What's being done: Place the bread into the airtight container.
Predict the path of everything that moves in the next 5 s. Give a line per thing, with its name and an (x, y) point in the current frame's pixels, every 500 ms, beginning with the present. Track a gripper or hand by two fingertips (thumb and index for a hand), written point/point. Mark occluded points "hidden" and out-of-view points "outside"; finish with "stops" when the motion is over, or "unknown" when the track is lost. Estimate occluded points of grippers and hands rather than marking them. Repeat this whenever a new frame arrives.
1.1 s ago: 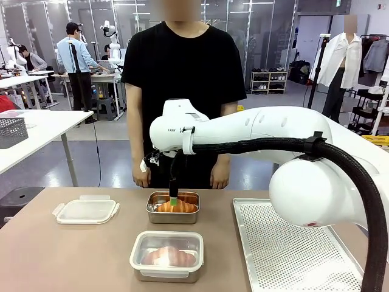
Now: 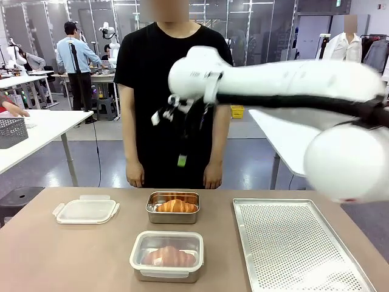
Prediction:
clear plastic lid with white rim: (86, 210) (86, 210) (86, 210) (126, 202) (166, 194) (174, 201) stops
human hand on the left: (143, 184)/(140, 187) (96, 179)/(93, 181) (60, 202)/(53, 210) (100, 197)/(93, 203) (140, 192)/(134, 197) (149, 199)/(140, 204) (158, 195)/(151, 210) (168, 193)/(166, 219) (158, 204)/(157, 221) (154, 202)/(153, 213) (152, 180)/(149, 185)
human hand on the right: (204, 185)/(207, 189) (145, 172)/(142, 179) (113, 198)/(119, 212) (152, 193)/(159, 203) (192, 188)/(199, 194) (197, 201)/(207, 208) (185, 201)/(194, 212) (175, 204)/(178, 216) (194, 212)/(184, 216) (203, 202)/(202, 212) (241, 172)/(245, 176)
robot's right gripper: (185, 156)/(181, 166) (235, 123)/(227, 130) (315, 106)/(299, 113) (383, 87)/(357, 93) outside/(380, 62) outside/(376, 61) stops

